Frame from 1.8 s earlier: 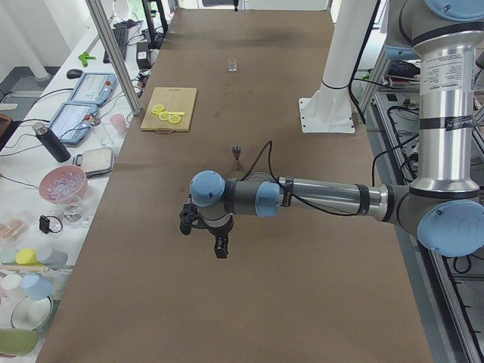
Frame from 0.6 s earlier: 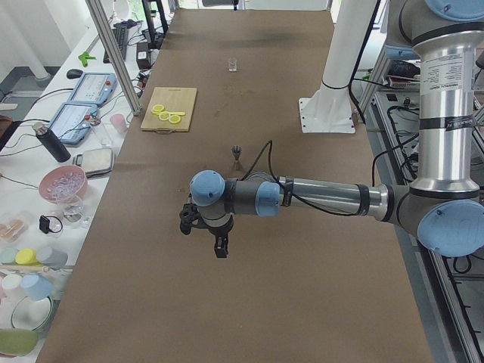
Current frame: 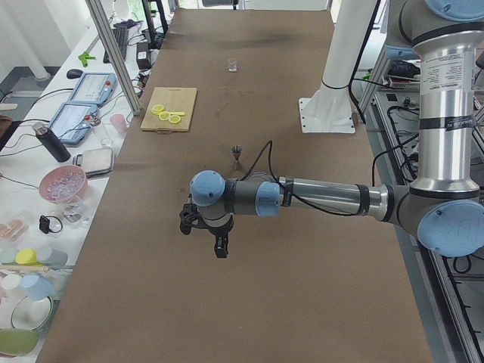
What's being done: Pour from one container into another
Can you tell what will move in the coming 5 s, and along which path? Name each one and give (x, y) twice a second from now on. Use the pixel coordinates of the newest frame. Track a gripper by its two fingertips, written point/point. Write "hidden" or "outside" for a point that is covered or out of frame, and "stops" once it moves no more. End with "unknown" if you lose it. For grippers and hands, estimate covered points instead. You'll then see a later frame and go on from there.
robot's left gripper: (225, 252)/(228, 227) (225, 252)/(228, 226) (225, 252)/(228, 226) (225, 252)/(228, 226) (225, 252)/(228, 226) (226, 253)/(228, 227) (226, 253)/(228, 227) (225, 252)/(227, 226) (221, 248)/(221, 223) (210, 222)/(208, 199) (219, 181)/(216, 162)
robot's right gripper: (237, 12)/(235, 6) (236, 12)/(234, 5) (235, 13)/(231, 7) (233, 14)/(229, 8) (231, 16)/(225, 11) (230, 19)/(221, 15) (231, 26)/(220, 22) (237, 37)/(225, 34) (242, 48)/(229, 46) (239, 53)/(226, 51) (236, 52)/(223, 51)

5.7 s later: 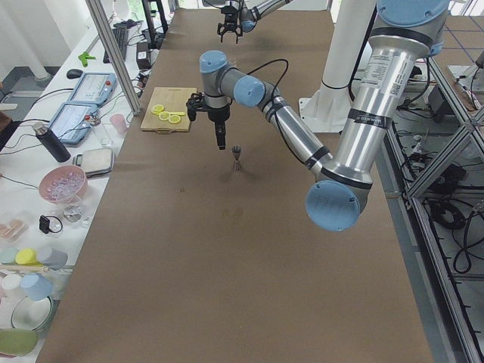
robot's left gripper: (221, 151)/(221, 134) (249, 134)/(244, 120) (263, 136)/(259, 122) (266, 139)/(262, 124) (262, 145)/(257, 130) (255, 153)/(251, 138) (255, 156)/(249, 142) (250, 154)/(245, 139) (246, 158)/(242, 144) (243, 164)/(239, 150) (242, 165)/(238, 151)
robot's right gripper: (237, 46)/(224, 45) (239, 47)/(225, 45) (242, 53)/(228, 52) (245, 60)/(231, 60) (242, 63)/(228, 62) (241, 64)/(227, 63) (239, 64)/(226, 63) (240, 65)/(226, 64) (241, 67)/(227, 66) stops

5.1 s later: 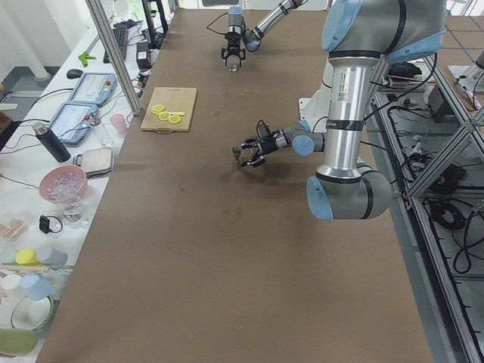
steel jigger: (237, 157) (237, 157) (237, 157) (236, 157) (235, 155) (234, 152) (230, 146) (225, 136) (224, 125) (226, 115) (227, 104)
small clear glass beaker: (232, 65) (232, 65) (232, 65) (232, 65) (232, 65) (232, 64) (230, 61) (226, 56) (221, 51) (217, 47) (213, 42)
robot's left gripper: (242, 165)/(238, 151) (240, 164)/(236, 151) (236, 163)/(234, 154) (234, 163)/(233, 156) (233, 164)/(232, 158) (231, 160)/(230, 156) (225, 154)/(224, 150) (219, 145)/(218, 142) (221, 129)/(222, 126) (226, 117)/(227, 114) (223, 106)/(226, 104)
robot's right gripper: (241, 69)/(228, 68) (241, 69)/(228, 69) (240, 70)/(228, 69) (239, 71)/(228, 70) (237, 71)/(230, 71) (237, 71)/(230, 71) (234, 68)/(227, 67) (229, 62)/(222, 61) (225, 59)/(218, 57) (221, 56)/(214, 54) (216, 50)/(208, 48)

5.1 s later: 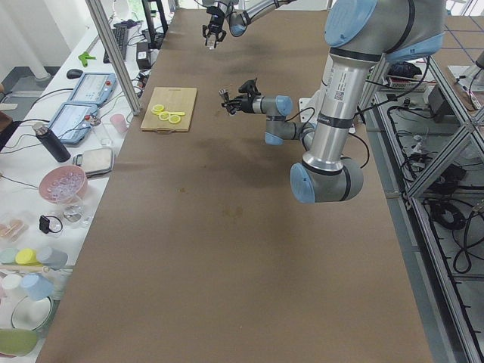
steel jigger: (228, 102) (230, 99) (232, 97) (233, 93) (235, 90) (234, 87) (232, 85) stops
small clear glass beaker: (212, 42) (212, 42) (212, 42) (212, 40) (211, 39) (212, 39) (214, 41) (215, 42) (218, 46) (221, 50) (223, 53)
robot's left gripper: (223, 105)/(225, 103) (227, 101)/(230, 99) (228, 99)/(231, 97) (229, 96)/(232, 94) (232, 91)/(235, 90) (231, 89)/(234, 88) (229, 86)/(232, 84) stops
robot's right gripper: (215, 50)/(208, 48) (215, 50)/(208, 48) (216, 50)/(209, 48) (217, 50)/(209, 48) (215, 48)/(208, 46) (215, 46)/(207, 44) (217, 48)/(210, 46) (220, 51)/(212, 49) (220, 55)/(211, 52) (223, 59)/(215, 57) (228, 63)/(219, 61)

